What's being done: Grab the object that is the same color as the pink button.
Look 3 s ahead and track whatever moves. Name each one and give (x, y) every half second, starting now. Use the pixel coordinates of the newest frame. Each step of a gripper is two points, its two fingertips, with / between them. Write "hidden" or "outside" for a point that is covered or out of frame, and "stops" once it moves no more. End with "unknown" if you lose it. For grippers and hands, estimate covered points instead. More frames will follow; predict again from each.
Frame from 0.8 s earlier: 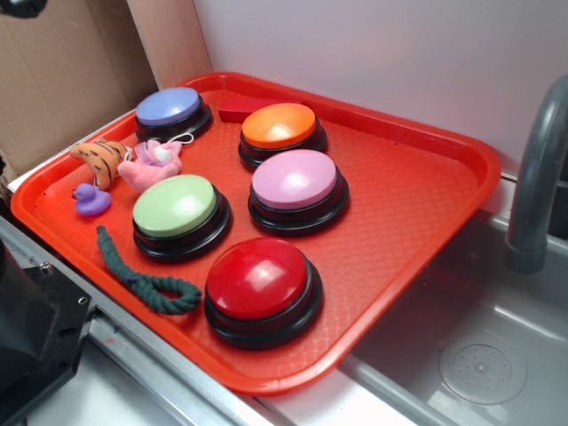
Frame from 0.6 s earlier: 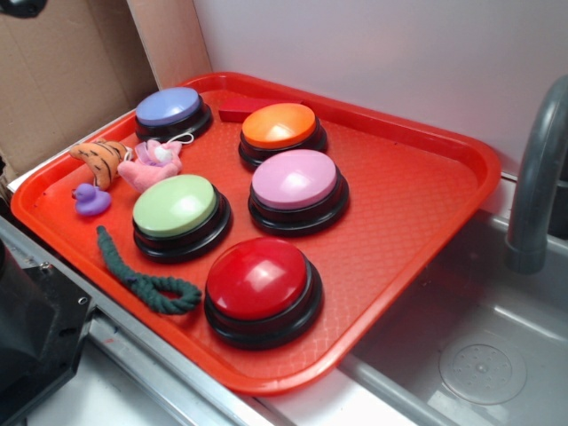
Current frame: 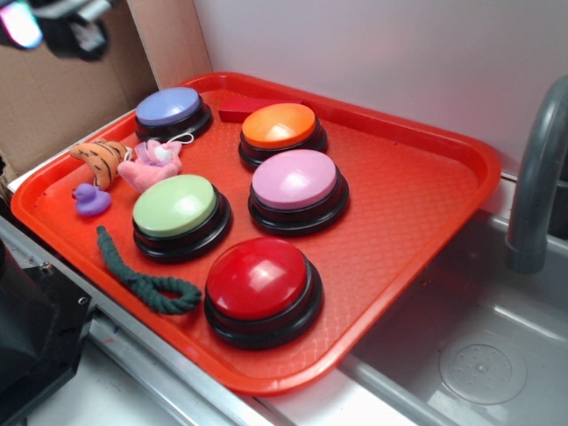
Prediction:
pink plush toy: (152, 165) (152, 165) (152, 165) (158, 164) (145, 171) (143, 105) (142, 65)
robot's right gripper: (38, 52)/(92, 59) (90, 102)/(154, 101) (107, 157)/(168, 153) (133, 183)/(190, 179) (131, 182)/(173, 180) (125, 116)/(160, 124) (150, 70)/(182, 84)

